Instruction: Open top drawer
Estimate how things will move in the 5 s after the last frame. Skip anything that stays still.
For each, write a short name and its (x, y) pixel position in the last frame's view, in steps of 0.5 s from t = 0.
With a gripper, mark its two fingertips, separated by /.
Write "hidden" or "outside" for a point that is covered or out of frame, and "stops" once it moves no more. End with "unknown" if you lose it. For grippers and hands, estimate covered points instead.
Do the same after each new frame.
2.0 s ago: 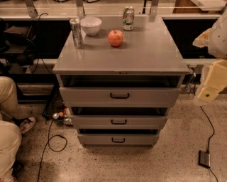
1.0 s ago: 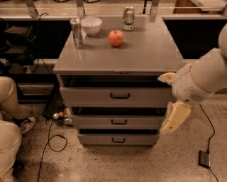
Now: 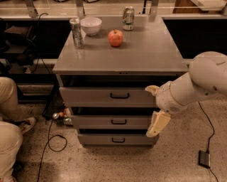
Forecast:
gray top drawer: (120, 91) (120, 91) (120, 91) (120, 91) (120, 91) (120, 91) (120, 92) (120, 94) stops
white gripper with yellow fingers: (145, 89)/(149, 135) (148, 85)/(152, 129) (151, 82)/(156, 123) (151, 81)/(156, 120) (150, 80)/(156, 117) (151, 82)/(155, 114) (154, 89)/(156, 110) (157, 92)/(157, 107) (157, 92)/(157, 108) (157, 94)/(157, 109) (158, 95)/(158, 110)

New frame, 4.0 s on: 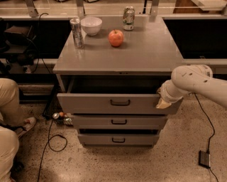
gray top drawer: (120, 94) (120, 95) (120, 96) (121, 97) (121, 99) (121, 100) (121, 100) (121, 101) (121, 103) stops
white gripper with yellow fingers: (157, 92)/(157, 108) (157, 94)/(157, 109) (158, 95)/(158, 110) (159, 97)/(159, 113) (160, 101)/(160, 116) (161, 103)/(161, 118) (161, 103)/(161, 118) (163, 105)/(163, 121) (164, 109)/(165, 125) (166, 113)/(166, 129) (167, 113)/(167, 129)

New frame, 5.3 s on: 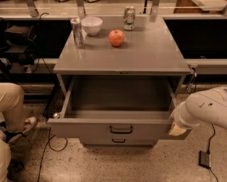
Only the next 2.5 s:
white gripper with yellow fingers: (169, 119)/(169, 134) (171, 122)/(171, 137) (171, 123)/(171, 138) (171, 123)/(171, 139) (171, 123)/(171, 138) (178, 110)/(176, 146)

